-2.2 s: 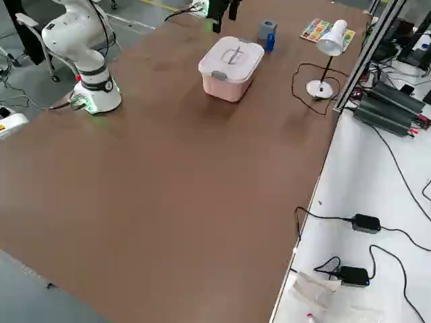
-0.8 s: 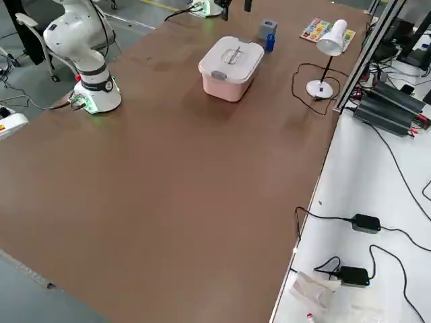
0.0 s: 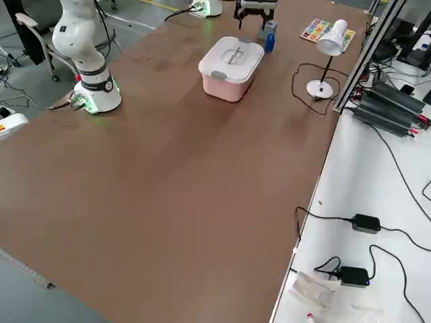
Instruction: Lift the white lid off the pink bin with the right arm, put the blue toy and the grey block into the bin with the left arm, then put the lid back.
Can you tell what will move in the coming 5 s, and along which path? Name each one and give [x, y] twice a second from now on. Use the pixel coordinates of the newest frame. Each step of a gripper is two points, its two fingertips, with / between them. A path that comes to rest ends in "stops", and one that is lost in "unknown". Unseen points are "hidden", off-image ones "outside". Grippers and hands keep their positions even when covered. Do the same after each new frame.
white lid: [232, 59] [232, 59] [232, 59] [232, 59] [233, 59] [234, 60] [236, 61] [237, 59] [239, 57] stops
left gripper: [240, 28]/[263, 30] [234, 38]/[256, 40] [229, 47]/[250, 50] [229, 52]/[245, 55] [232, 54]/[242, 56] [236, 57]/[238, 57] [237, 57]/[240, 58] [238, 56]/[241, 56] [239, 54]/[242, 55] [240, 52]/[242, 52] [240, 49]/[242, 50]

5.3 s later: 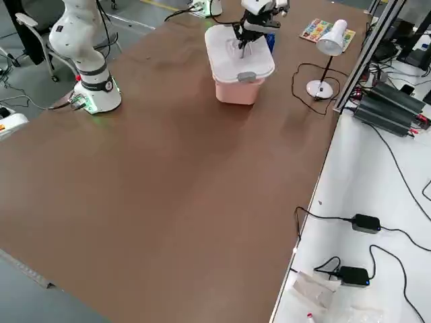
white lid: [239, 53] [237, 55] [235, 56] [233, 56] [229, 59] [225, 63] [224, 66] stops
left gripper: [240, 48]/[242, 48] [238, 49]/[241, 50] [236, 51]/[239, 52] [233, 51]/[236, 51] [230, 53]/[233, 53] [227, 56]/[229, 57] [225, 59]/[228, 60] stops
right gripper: [265, 33]/[275, 36] [266, 36]/[274, 38] [267, 38]/[273, 40] [270, 32]/[276, 33] [265, 29]/[271, 31] [254, 31]/[261, 32] [252, 29]/[264, 32] [253, 23]/[268, 25] [257, 17]/[272, 19] [258, 18]/[273, 20] [259, 21]/[273, 23]

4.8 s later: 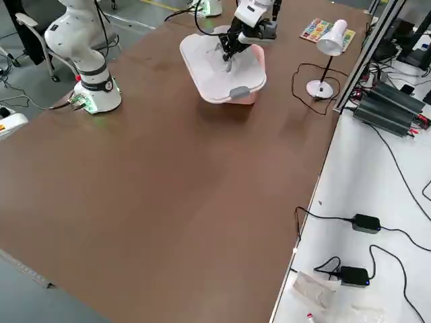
right gripper: [259, 18]/[274, 21] [259, 24]/[272, 27] [262, 24]/[271, 27] [264, 25]/[271, 26] [266, 25]/[270, 26] [266, 25]/[270, 26] [267, 25]/[271, 26] [267, 24]/[271, 26] stops

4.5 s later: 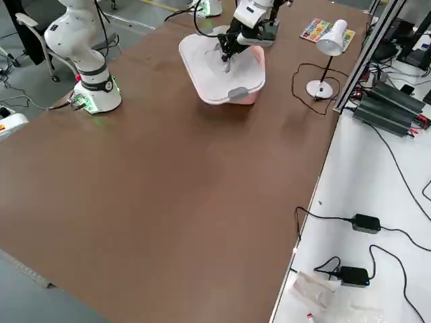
white lid: [222, 69] [222, 69] [222, 69] [222, 69] [222, 69] [222, 69] [223, 69] [225, 69] [227, 69] [230, 69] [232, 70]
grey block: [270, 28] [271, 27] [272, 26] [273, 24] [277, 17] [271, 18] hidden hidden hidden hidden hidden
left gripper: [223, 61]/[226, 61] [223, 61]/[226, 61] [223, 61]/[226, 61] [223, 61]/[226, 61] [223, 61]/[226, 61] [223, 61]/[226, 61] [224, 61]/[227, 61] [225, 61]/[228, 61] [227, 61]/[230, 61] [229, 62]/[232, 62] [232, 63]/[235, 64]
right gripper: [269, 24]/[273, 25] [270, 23]/[274, 24] [271, 22]/[275, 23] [273, 20]/[276, 21] [277, 12]/[280, 14] [270, 12]/[274, 14] [265, 14]/[271, 16] [265, 15]/[275, 17] [266, 15]/[280, 18] outside outside

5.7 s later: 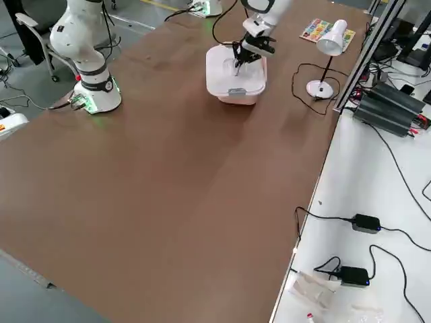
white lid: [236, 71] [238, 68] [240, 65] stops
left gripper: [236, 66]/[238, 67] [239, 63]/[241, 64] [241, 61]/[244, 61] stops

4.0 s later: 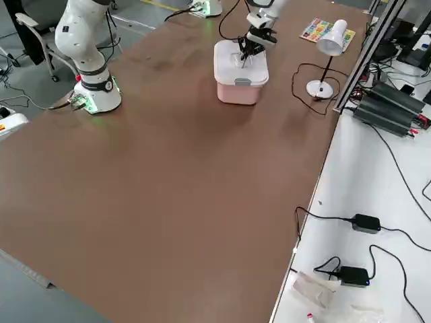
left gripper: [242, 59]/[244, 60] [242, 60]/[245, 60] [243, 60]/[246, 61] [243, 60]/[246, 60] [244, 59]/[246, 60] [244, 59]/[246, 60] [243, 59]/[246, 60] [243, 59]/[245, 60] [243, 57]/[249, 58] [243, 53]/[256, 55] [244, 61]/[258, 58]

